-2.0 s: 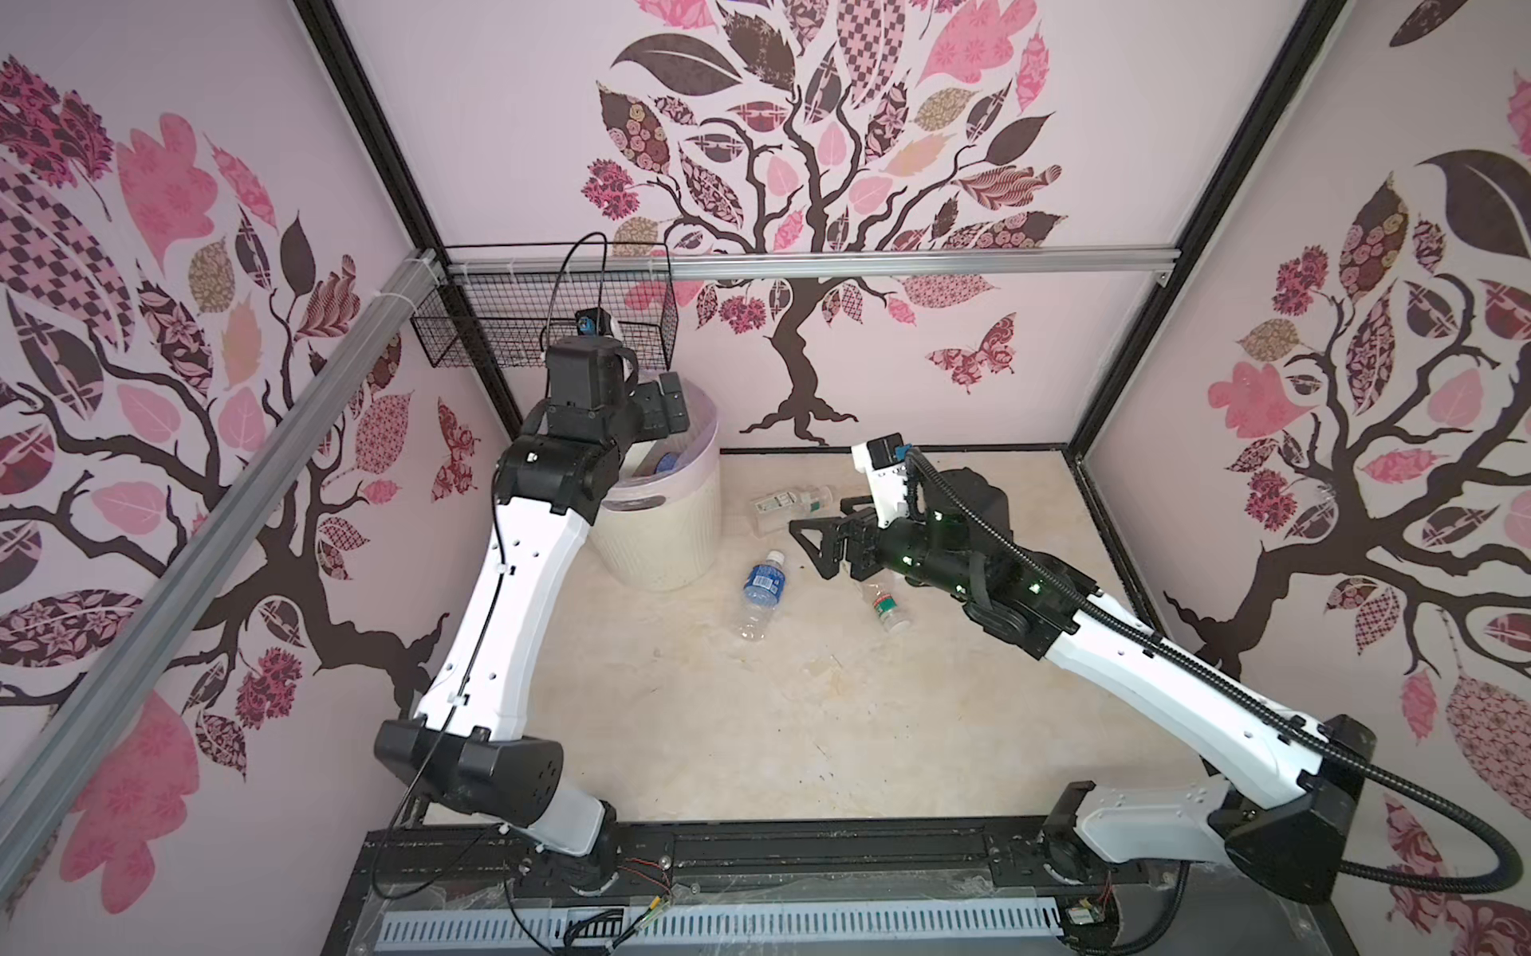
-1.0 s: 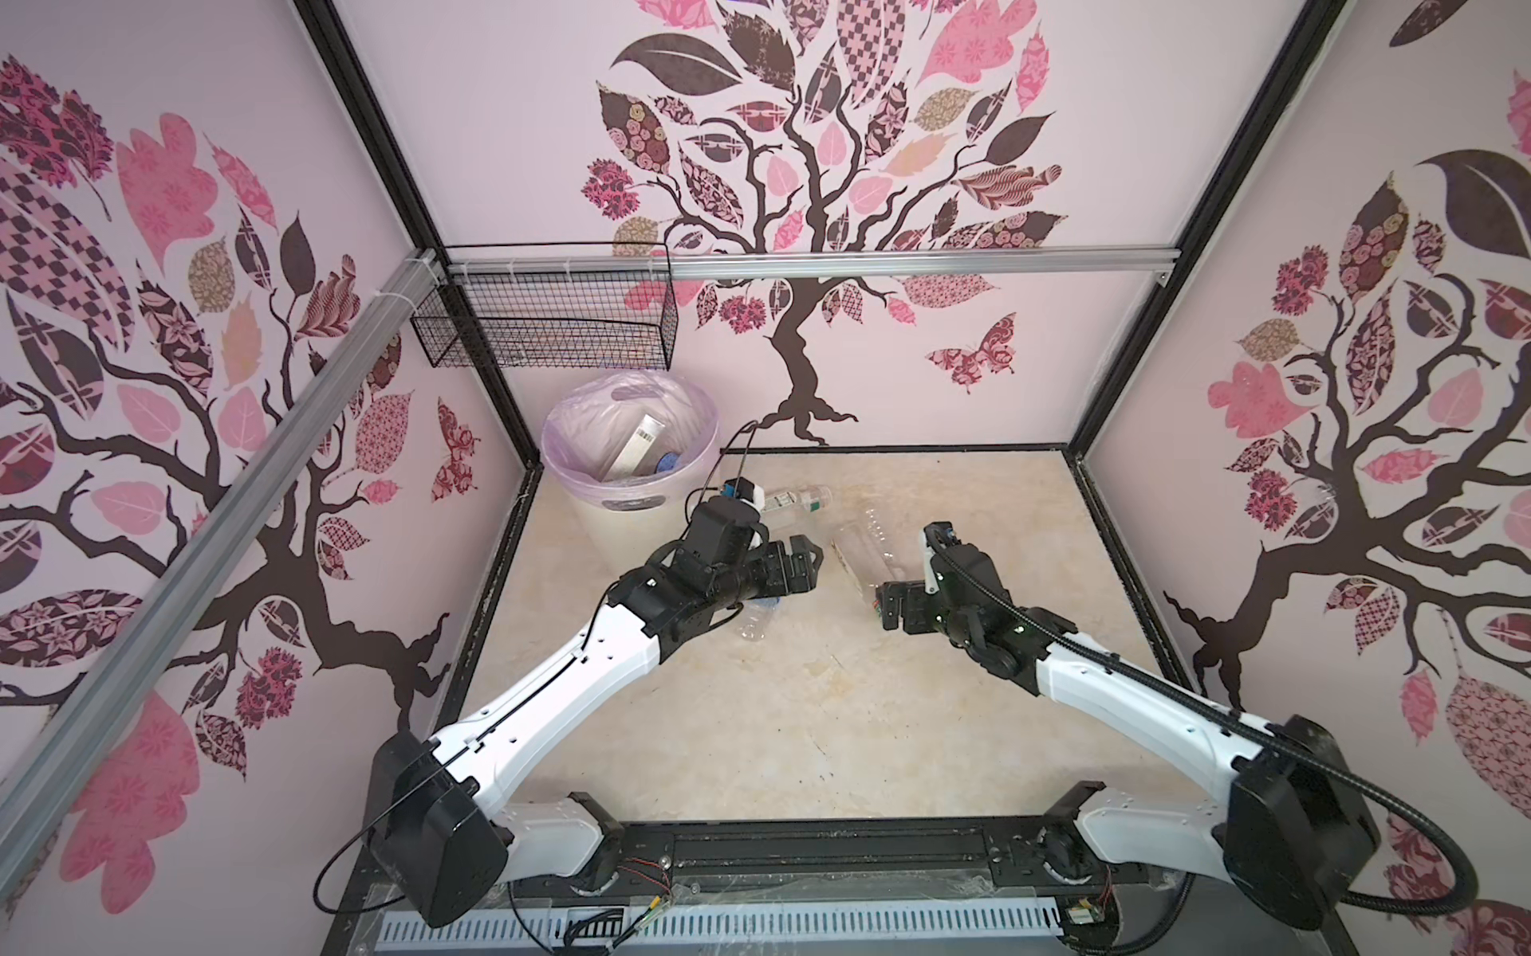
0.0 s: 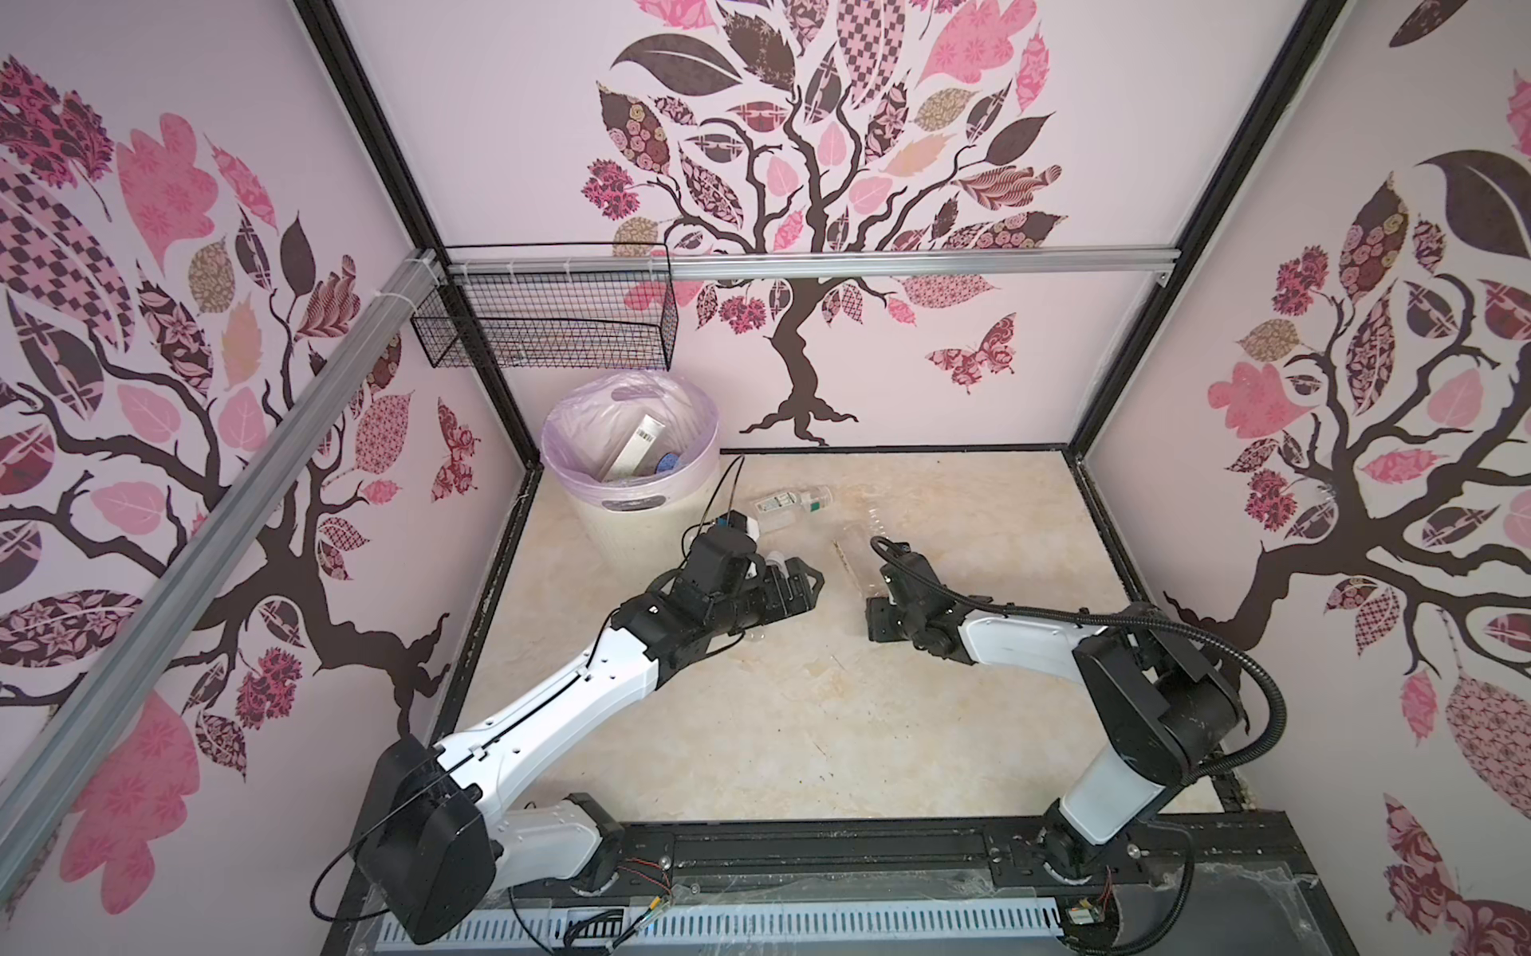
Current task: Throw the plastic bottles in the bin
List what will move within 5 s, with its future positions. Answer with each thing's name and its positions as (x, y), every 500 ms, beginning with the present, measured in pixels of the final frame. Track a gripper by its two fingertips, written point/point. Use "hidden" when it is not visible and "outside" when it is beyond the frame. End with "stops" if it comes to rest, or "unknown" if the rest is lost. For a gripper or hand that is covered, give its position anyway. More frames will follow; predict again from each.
clear bottle with green and red label: (873, 578) (871, 581) (865, 575) (851, 563) (840, 554) (836, 551) (830, 546) (820, 525) (804, 492) (675, 395) (583, 342)
robot's left gripper: (771, 597)/(822, 581) (774, 599)/(824, 582) (768, 591)/(818, 572) (785, 545)/(834, 525) (792, 528)/(837, 507) (804, 518)/(833, 503) (803, 513)/(830, 501) (793, 504)/(822, 494) (774, 443)/(807, 436) (633, 349)/(669, 337) (502, 272)/(549, 254)
robot's right gripper: (868, 613)/(900, 611) (868, 617)/(891, 615) (865, 611)/(887, 610) (844, 609)/(866, 606) (835, 600)/(855, 596) (831, 599)/(851, 596) (826, 598)/(859, 591) (838, 590)/(886, 578) (844, 562)/(894, 549) (839, 550)/(887, 538) (830, 553)/(877, 542)

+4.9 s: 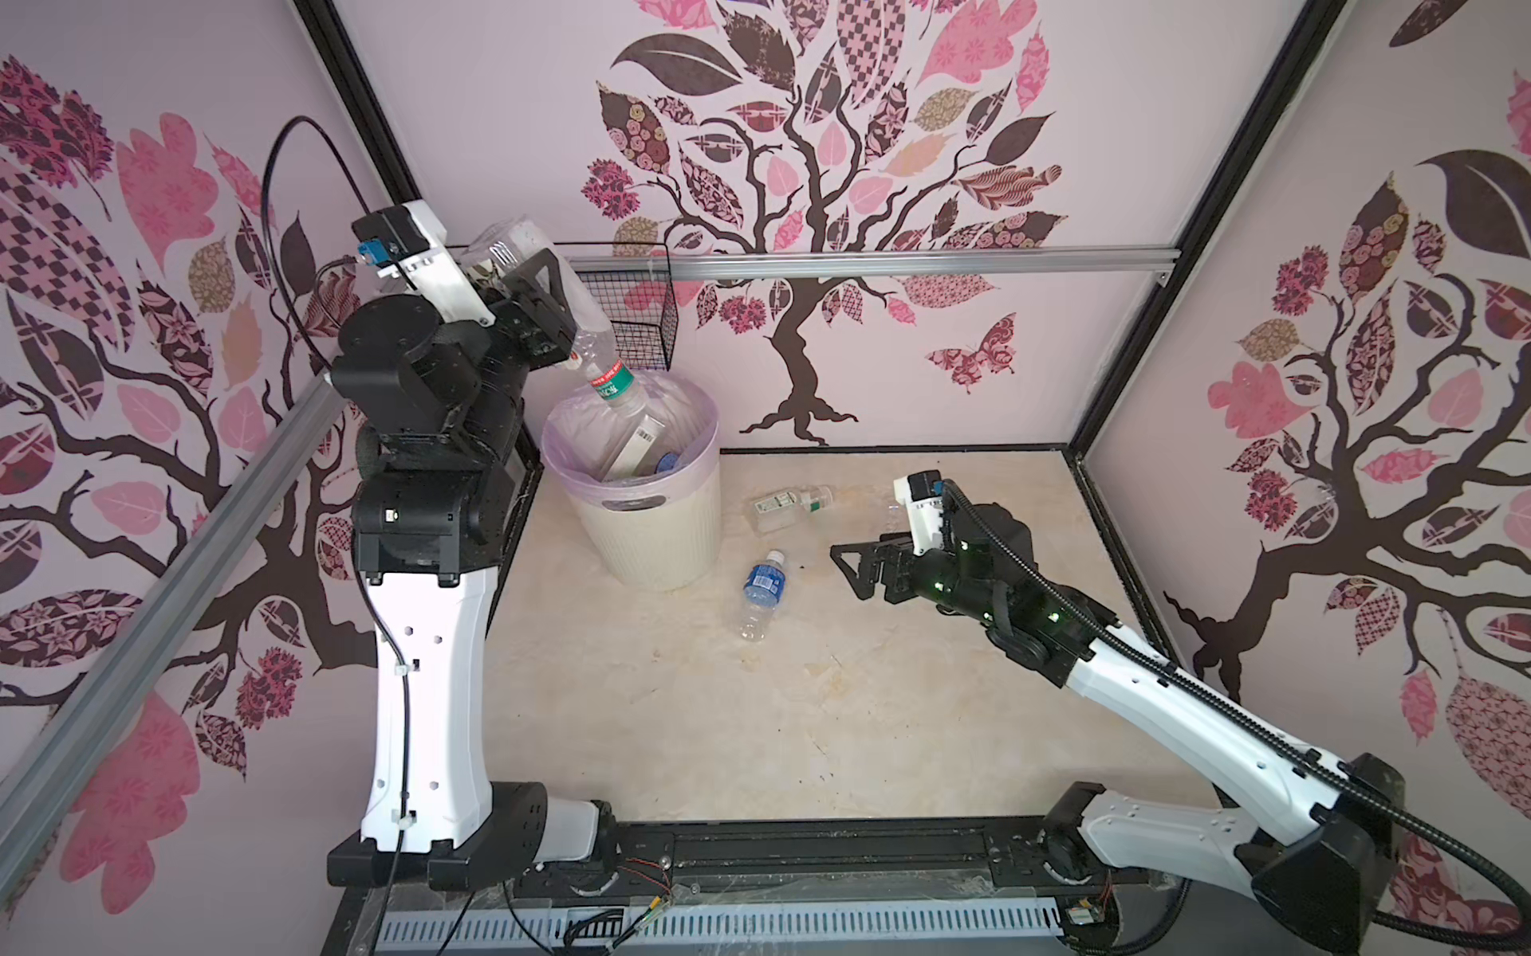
clear bottle with green and red label: (569, 318) (636, 437) hidden (620, 442) stops
clear unlabeled bottle with white cap: (897, 543) (897, 543) (897, 543) (897, 543) (897, 543) (897, 543) (897, 545) (899, 556) (878, 566) (852, 574) (838, 576)
robot's left gripper: (500, 275)/(546, 258) (581, 387)/(638, 360) (627, 394)/(689, 371) (756, 501)/(817, 500) (767, 582)/(824, 579) (774, 592)/(829, 587) (770, 601)/(825, 595) (770, 600)/(825, 595) (774, 588)/(829, 582) (774, 571)/(828, 562) (790, 564)/(841, 552)
robot's right gripper: (830, 552)/(878, 541) (830, 563)/(876, 552) (835, 567)/(884, 557) (873, 569)/(926, 568) (887, 590)/(937, 597) (877, 568)/(916, 574) (881, 572)/(905, 576) (883, 584)/(899, 587) (870, 614)/(887, 616) (849, 612)/(864, 612) (834, 619)/(849, 618)

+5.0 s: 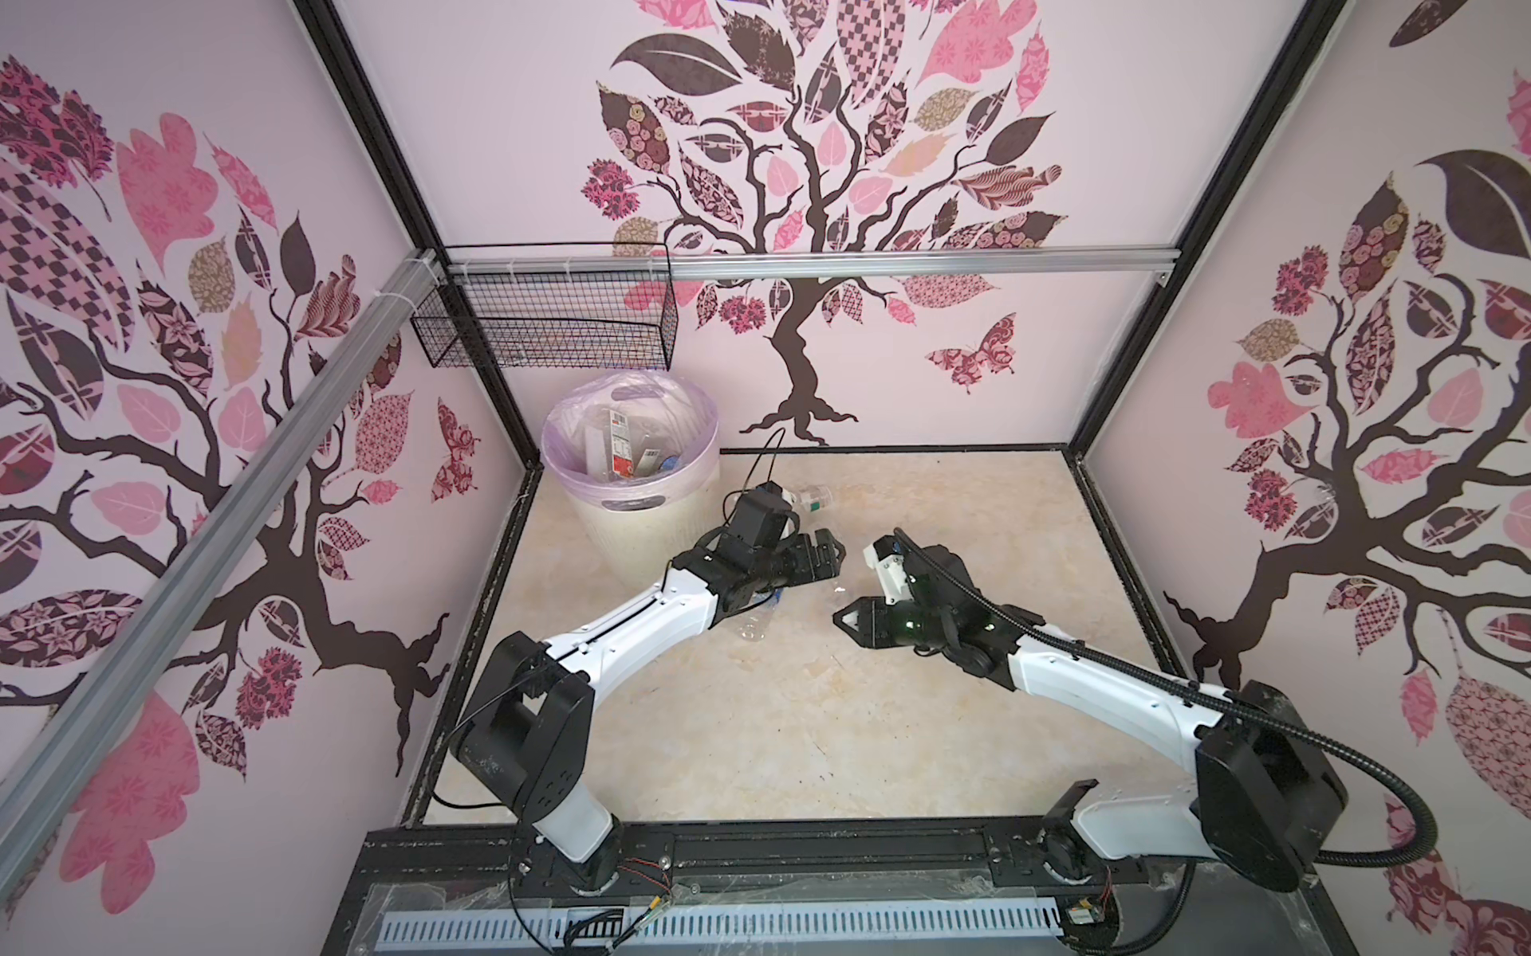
clear unlabeled bottle with white cap: (837, 576) (832, 576) (829, 572) (812, 552) (766, 467) (657, 347) (587, 343) (663, 440) hidden (653, 447) (653, 447)
robot's left gripper: (791, 563)/(842, 551) (804, 560)/(845, 548) (811, 556)/(842, 548) (797, 533)/(829, 527) (769, 445)/(804, 440) (628, 300)/(669, 287) (555, 337)/(603, 310) (622, 380)/(681, 358) (709, 483)/(767, 473) (693, 576)/(742, 556) (679, 606)/(722, 580)
robot's right gripper: (834, 620)/(848, 619) (829, 622)/(843, 620) (827, 620)/(848, 617) (834, 606)/(879, 596) (839, 542)/(888, 529) (822, 498)/(872, 485) (815, 505)/(863, 491) (814, 523)/(861, 512) (825, 555)/(874, 553) (790, 607)/(843, 609) (740, 611)/(793, 610)

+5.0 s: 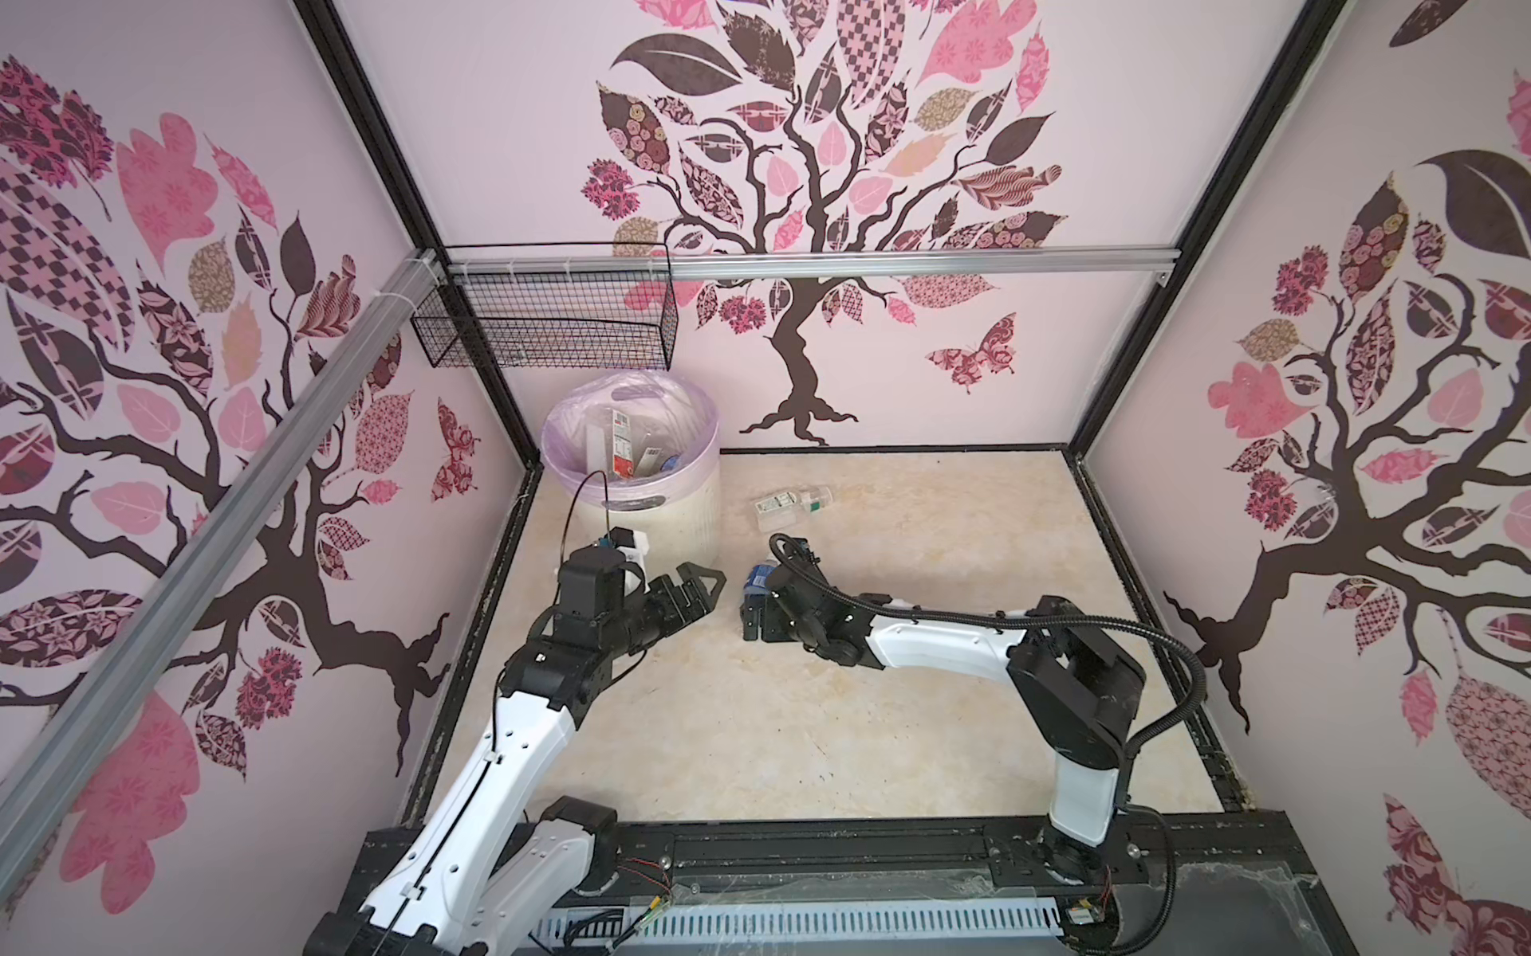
water bottle with blue label: (761, 595) (757, 593) (760, 597) (775, 603) (796, 596) (807, 599) (818, 602) (814, 601) (808, 600) (785, 562) (728, 472)
robot's left gripper: (680, 605)/(724, 579) (661, 614)/(701, 585) (663, 619)/(703, 590) (691, 634)/(733, 607) (724, 632)/(764, 599) (763, 608)/(804, 578) (794, 597)/(830, 572) (803, 589)/(829, 568) (797, 592)/(825, 575) (778, 546)/(811, 533) (720, 442)/(760, 432)
robot's right gripper: (741, 611)/(795, 610) (735, 623)/(785, 620) (750, 631)/(786, 625) (773, 645)/(806, 635) (801, 636)/(832, 626) (812, 642)/(843, 629) (815, 640)/(846, 626) (820, 643)/(852, 629) (820, 638)/(866, 619) (836, 620)/(889, 602) (831, 559)/(888, 542)

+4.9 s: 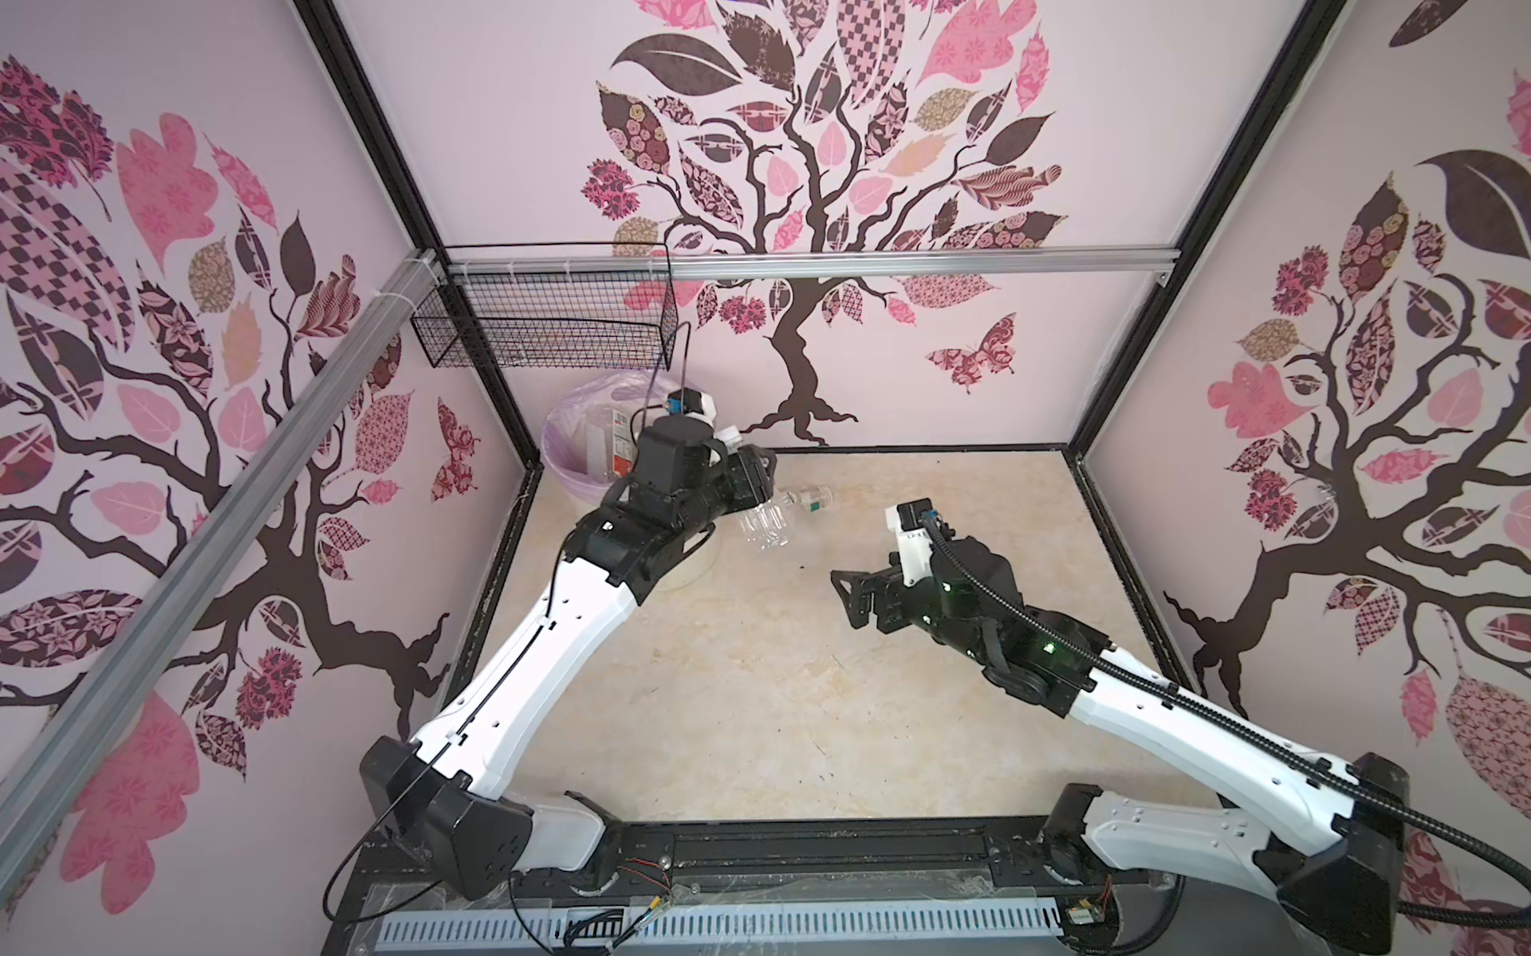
water bottle with blue label: (751, 492) (634, 390) (586, 368) (634, 446) hidden (643, 464) stops
robot's left gripper: (734, 468)/(771, 457) (619, 346)/(661, 330) (549, 325)/(586, 303) (610, 414)/(657, 379) (663, 434)/(715, 408) (751, 565)/(807, 557) (744, 602)/(801, 596) (710, 599)/(772, 599) stops
robot's right gripper: (833, 575)/(889, 557) (816, 506)/(875, 490) (803, 510)/(860, 495) (801, 538)/(856, 524) (820, 563)/(874, 555) (863, 556)/(922, 556) (857, 493)/(902, 514) (818, 449)/(850, 483) (808, 475)/(837, 510) (809, 482)/(834, 516) (807, 479)/(825, 508)

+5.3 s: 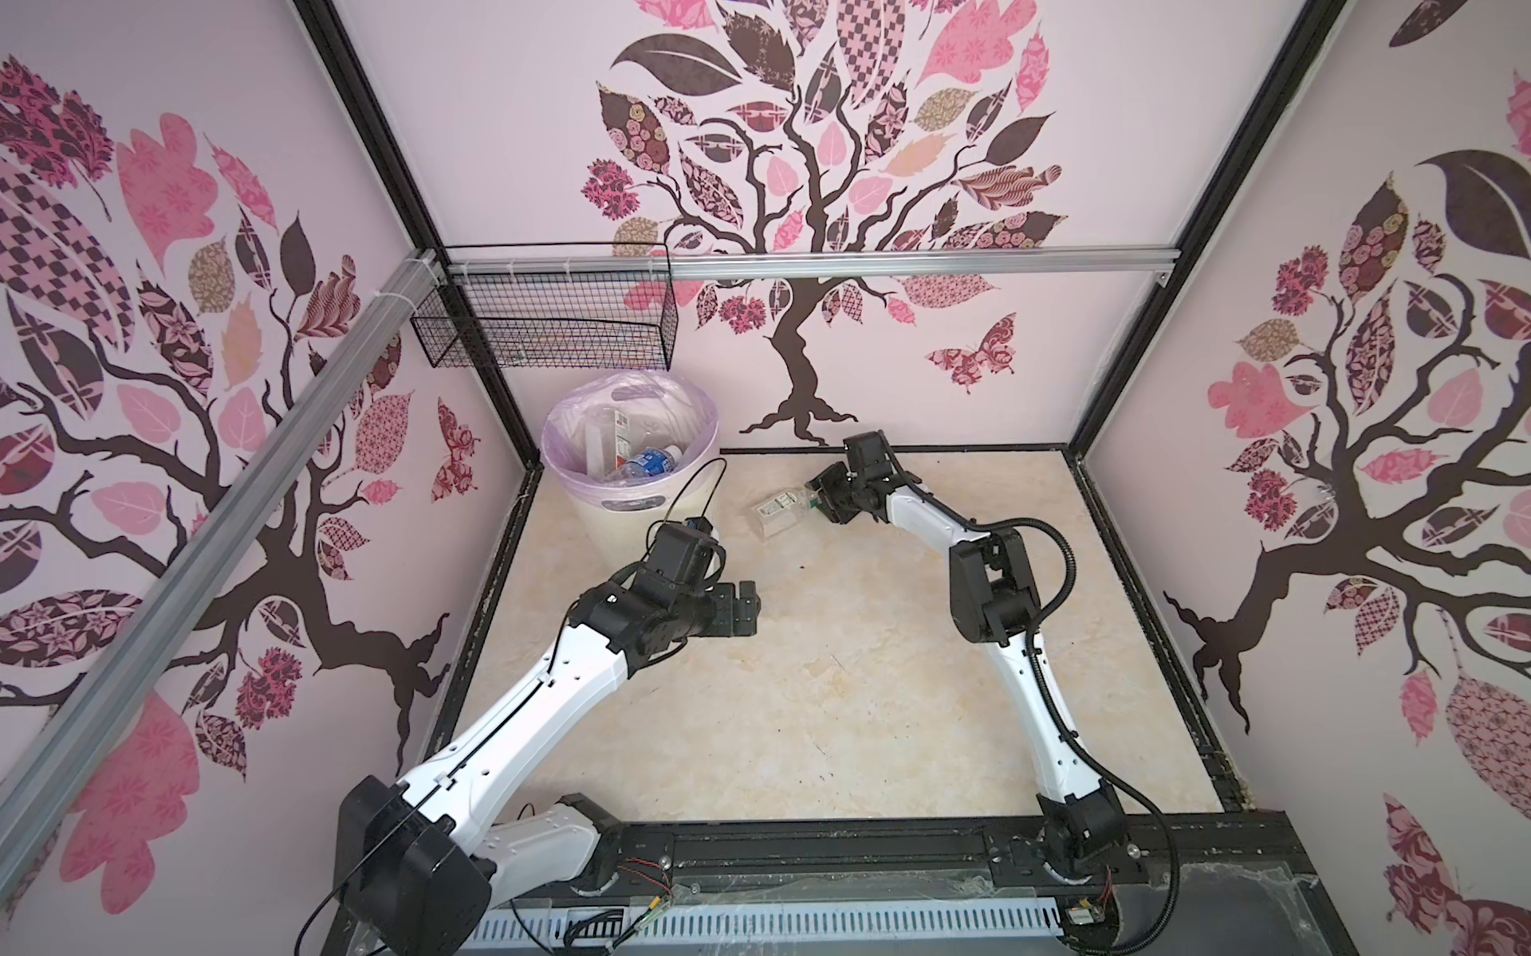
square clear bottle with white label: (787, 509) (797, 519) (830, 532) (855, 523) (873, 509) (881, 501) (884, 511) (877, 514) (865, 515) (839, 518) (813, 521)
robot's left gripper: (697, 605)/(758, 606) (691, 605)/(752, 605) (735, 581)/(795, 581) (759, 552)/(817, 541) (801, 519)/(855, 495) (813, 534)/(870, 518) (829, 534)/(887, 520) (845, 526)/(902, 511) (848, 531)/(901, 521) (862, 535)/(897, 531) (806, 534)/(838, 527)
robot's right gripper: (806, 483)/(817, 504) (812, 492)/(823, 509) (848, 510)/(861, 526) (864, 479)/(880, 494) (880, 471)/(899, 485) (887, 445)/(907, 457) (881, 466)/(902, 477) (876, 467)/(897, 478) (873, 465)/(893, 477) (873, 467)/(895, 480) (866, 432)/(910, 462)

